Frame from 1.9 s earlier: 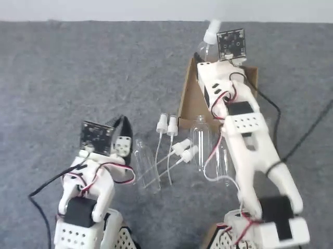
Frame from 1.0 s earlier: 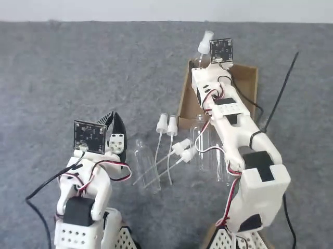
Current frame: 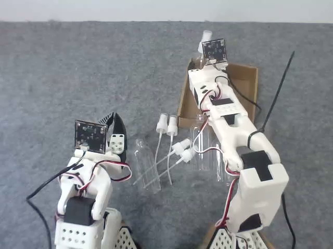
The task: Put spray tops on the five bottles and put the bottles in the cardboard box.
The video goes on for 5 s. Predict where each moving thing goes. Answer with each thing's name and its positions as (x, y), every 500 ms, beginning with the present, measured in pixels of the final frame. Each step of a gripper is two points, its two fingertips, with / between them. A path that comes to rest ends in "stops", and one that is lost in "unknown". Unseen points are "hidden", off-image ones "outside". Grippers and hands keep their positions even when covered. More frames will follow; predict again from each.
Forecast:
clear bottle with spray top: (201, 60) (201, 60) (205, 65) (208, 68) stops
clear plastic bottle: (259, 140) (259, 140) (259, 140) hidden hidden hidden hidden (259, 140) (259, 140) (273, 146) (287, 152)
left gripper: (113, 112)/(116, 113) (113, 112)/(116, 113) (113, 112)/(116, 113) (113, 112)/(116, 113) (113, 112)/(116, 113) (113, 112)/(116, 113) (106, 117)/(109, 118) (96, 125)/(99, 126) (112, 130)/(116, 130) (111, 128)/(115, 128) (119, 128)/(125, 129)
right gripper: (191, 61)/(211, 59) (190, 62)/(211, 59) (191, 62)/(217, 59) (195, 63)/(225, 59) (201, 65)/(233, 60) (207, 66)/(241, 61) (231, 94)/(262, 91) (265, 128)/(291, 131) (250, 130)/(279, 135) (268, 144)/(293, 149) (278, 159)/(303, 160)

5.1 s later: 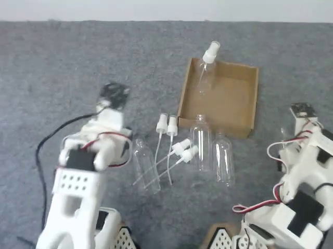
clear plastic bottle: (289, 153) (296, 158) (303, 163) (303, 163) (303, 163) (303, 163) (303, 163) (303, 163) (303, 163) (303, 163) (308, 170)
clear plastic bottle: (146, 167) (146, 167) (146, 167) (146, 167) (125, 168) hidden (69, 179) (66, 180) (90, 178) (130, 175) (134, 175)
white spray top with tube: (160, 141) (160, 141) (160, 141) (156, 140) (150, 123) (112, 86) hidden hidden hidden hidden hidden
left gripper: (121, 128)/(127, 130) (137, 125)/(148, 127) (154, 122)/(169, 125) (151, 121)/(162, 123) (148, 103)/(158, 106) (108, 63)/(119, 64) outside (34, 175)/(44, 170) (59, 170)/(70, 168) (91, 147)/(102, 148) (88, 115)/(99, 116)
right gripper: (280, 162)/(304, 162) (285, 171)/(310, 167) (290, 179)/(315, 171) (290, 179)/(315, 171) (290, 179)/(315, 171) (290, 179)/(315, 171) (290, 179)/(315, 171) (290, 179)/(315, 171) (290, 179)/(315, 171) (290, 179)/(315, 171) (298, 172)/(324, 162)

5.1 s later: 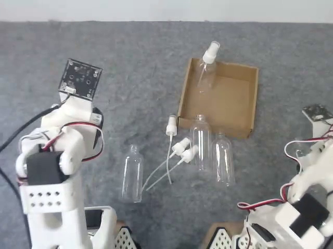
clear plastic bottle: (310, 171) (309, 167) hidden hidden hidden hidden (299, 136) hidden (146, 157) stops
white spray top with tube: hidden (99, 140) (103, 143) (107, 145) (110, 147) (110, 147) (103, 135) (91, 111) (87, 92) (90, 84) (105, 90)
left gripper: (86, 108)/(96, 109) (104, 108)/(114, 109) (105, 110)/(116, 111) (107, 111)/(118, 113) (108, 113)/(119, 114) (108, 113)/(119, 114) (99, 102)/(111, 102) (80, 78)/(95, 75) (67, 56)/(84, 53) (69, 44)/(86, 41) (87, 53)/(104, 50)
right gripper: (300, 170)/(326, 160) (297, 154)/(324, 144) (294, 155)/(320, 146) (290, 157)/(317, 148) (290, 156)/(314, 147) (288, 140)/(310, 133) (256, 119)/(280, 110) (199, 126)/(221, 112) (148, 150)/(166, 129) (125, 159)/(140, 136) (123, 159)/(138, 135)

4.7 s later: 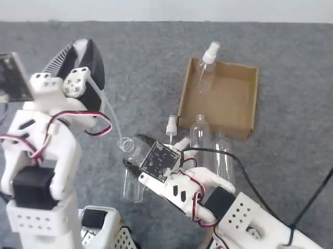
clear plastic bottle: (145, 159) (146, 159) (148, 157) (149, 153) (151, 149) (151, 145) (153, 141) (155, 136) (157, 133) (159, 130) (163, 119)
white spray top with tube: (94, 83) (112, 95) (122, 109) (131, 120) (132, 120) (134, 119) (138, 118) (144, 117) (148, 117) (150, 112) (155, 101)
left gripper: (73, 42)/(90, 39) (97, 61)/(113, 58) (107, 78)/(122, 77) (117, 94)/(132, 95) (118, 96)/(133, 97) (118, 96)/(136, 97) (118, 92)/(137, 94) (115, 82)/(137, 85) (113, 77)/(135, 80) (113, 84)/(133, 87) (115, 98)/(135, 101)
right gripper: (123, 159)/(137, 135) (123, 159)/(138, 135) (126, 161)/(142, 138) (128, 157)/(147, 135) (131, 148)/(151, 128) (131, 142)/(149, 121) (132, 136)/(150, 116) (134, 129)/(154, 112) (136, 125)/(156, 110) (139, 122)/(159, 108) (143, 111)/(167, 98)

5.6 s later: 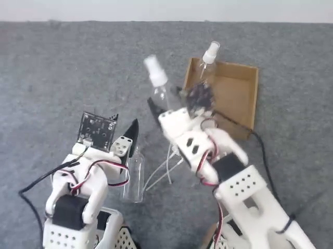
clear plastic bottle: (169, 107) (153, 95) (158, 101) (194, 91) (245, 69) (242, 64) (239, 73) (239, 77) stops
white spray top with tube: (162, 88) (144, 75) (152, 80) (191, 71) (249, 53) (246, 50) (242, 58) (242, 62) stops
left gripper: (118, 114)/(137, 119) (139, 120)/(165, 135) (133, 113)/(159, 128) (133, 116)/(158, 124) (133, 116)/(151, 121) stops
right gripper: (149, 98)/(175, 86) (133, 88)/(159, 77) (138, 94)/(165, 84) (175, 80)/(203, 73) (234, 58)/(259, 58) (233, 52)/(255, 53) (229, 60)/(251, 61) (229, 65)/(251, 65) stops

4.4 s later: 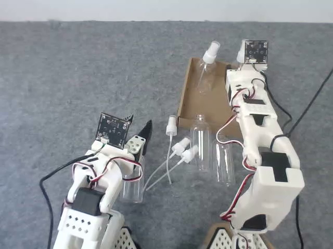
white spray top with tube: (240, 62) (240, 62) (244, 62) (245, 62) hidden hidden hidden (247, 64) stops
right gripper: (228, 65)/(250, 65) (228, 65)/(250, 65) (231, 65)/(259, 65) (231, 65)/(261, 65) (232, 63)/(267, 64) (236, 55)/(273, 57) (240, 45)/(279, 49) (246, 38)/(289, 44) (239, 79)/(278, 80) (218, 134)/(248, 130) (212, 160)/(239, 153)

